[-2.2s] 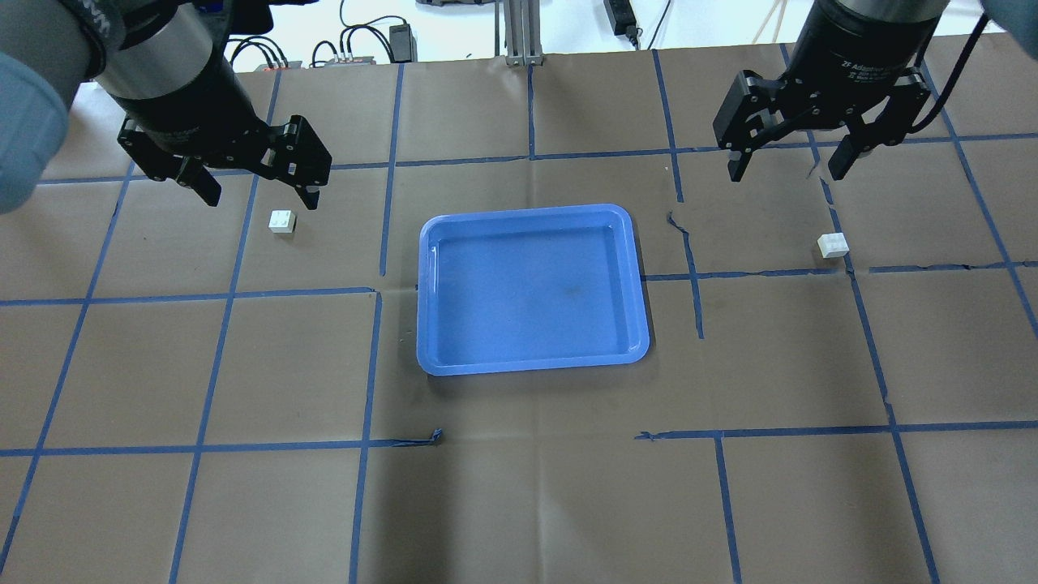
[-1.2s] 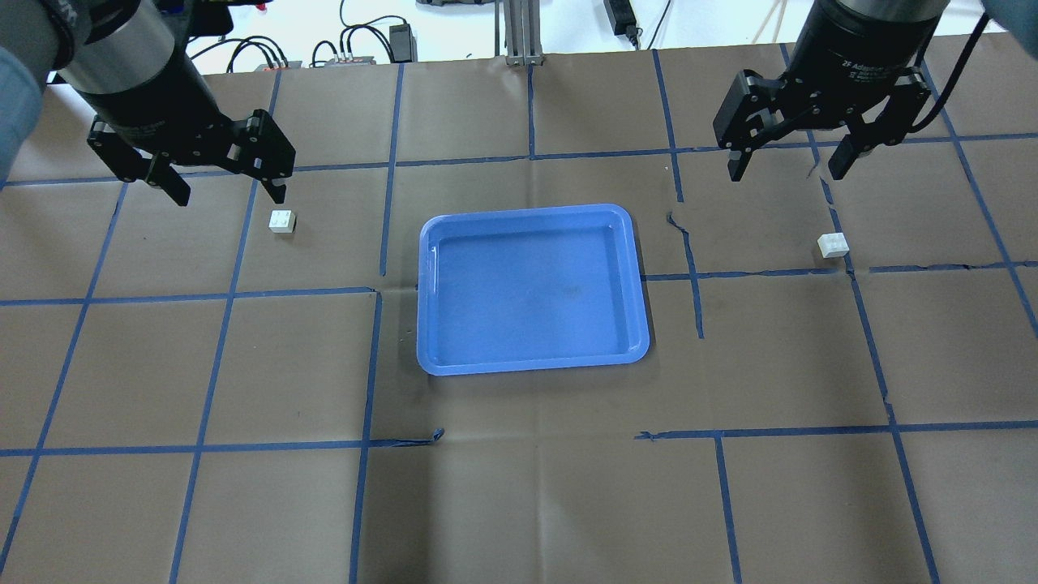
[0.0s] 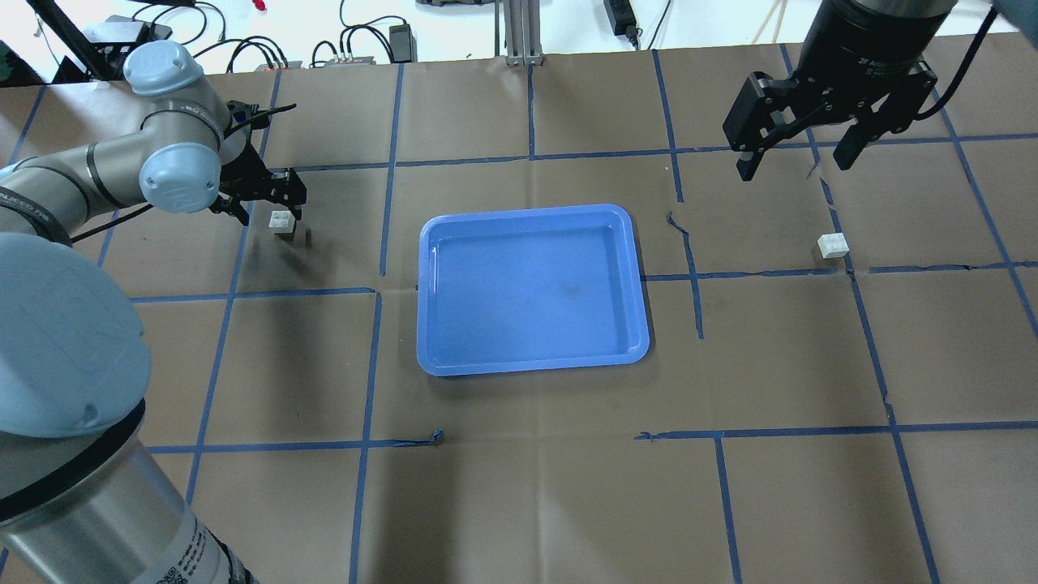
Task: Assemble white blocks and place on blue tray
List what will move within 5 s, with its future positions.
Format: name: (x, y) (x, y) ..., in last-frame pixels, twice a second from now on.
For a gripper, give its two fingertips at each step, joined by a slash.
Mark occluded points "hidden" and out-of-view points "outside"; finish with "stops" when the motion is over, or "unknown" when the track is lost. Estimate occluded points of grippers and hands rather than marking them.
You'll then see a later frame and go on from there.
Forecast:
white block: (282, 222) (283, 220) (310, 204) (396, 211) (469, 248) hidden hidden (521, 297) stops
robot's left gripper: (246, 219)/(295, 213) (269, 225)/(300, 221) (290, 208)/(310, 206) (404, 215)/(426, 212) (474, 260)/(495, 264) (505, 271)/(516, 287) (516, 279)/(519, 298) (516, 282)/(518, 302) (515, 276)/(520, 313) (509, 248)/(514, 297) (439, 224)/(458, 281)
robot's right gripper: (747, 174)/(836, 164) (839, 174)/(896, 131) (972, 173)/(982, 114) (988, 168)/(993, 107) (986, 169)/(991, 108) (942, 179)/(929, 123) (909, 187)/(887, 134) (871, 214)/(849, 166) (853, 255)/(831, 209) (848, 266)/(825, 223) (844, 262)/(827, 227)

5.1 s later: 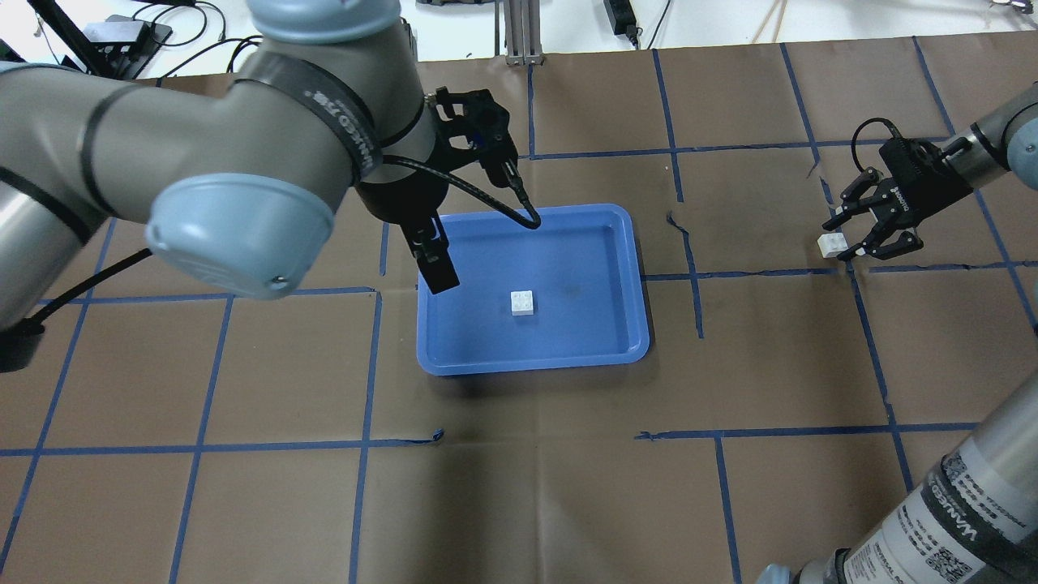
white block: (832, 245) (831, 242) (803, 210) (750, 193) (636, 226) (574, 258) (559, 281) (552, 293) (546, 301) stops
robot's left gripper: (428, 222)/(450, 280) (323, 209)/(393, 251) (255, 208)/(346, 214) (226, 202)/(318, 201) (219, 200)/(311, 199) stops
robot's right gripper: (843, 260)/(827, 227) (841, 246)/(833, 229) (828, 213)/(821, 195) (719, 206)/(712, 186) (616, 232)/(612, 212) (575, 271)/(574, 251) (558, 288)/(557, 268) (555, 304)/(555, 285) (545, 312)/(544, 292) stops

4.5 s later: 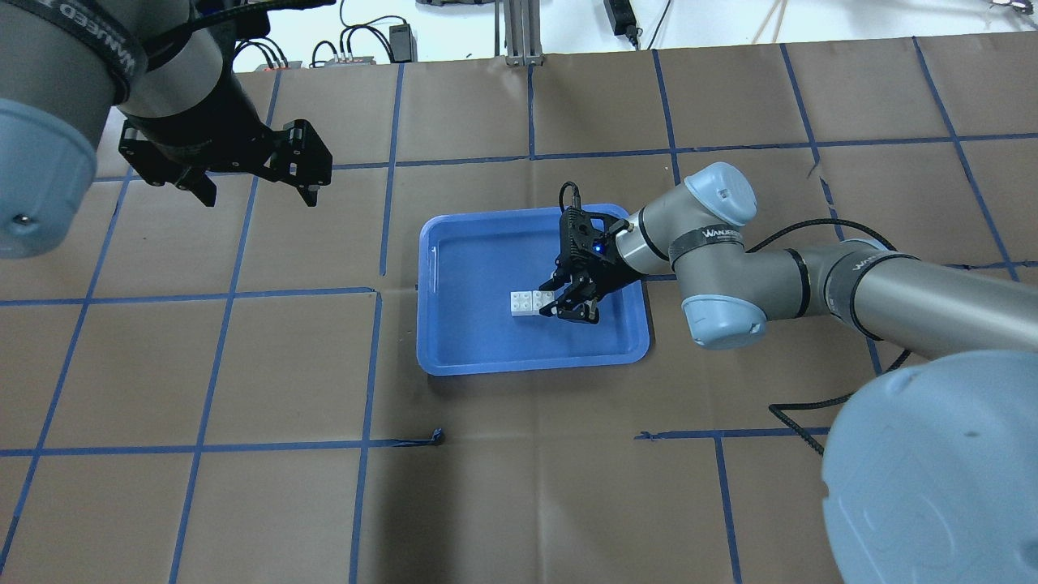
robot's right gripper: (544, 312)/(544, 293) (544, 311)/(544, 292) (544, 312)/(544, 293) (544, 313)/(544, 294) (544, 316)/(545, 290) (544, 316)/(545, 289) (545, 311)/(545, 282) (559, 273)/(568, 227) (608, 224)/(637, 186) (658, 201)/(715, 174) (728, 196)/(816, 182)

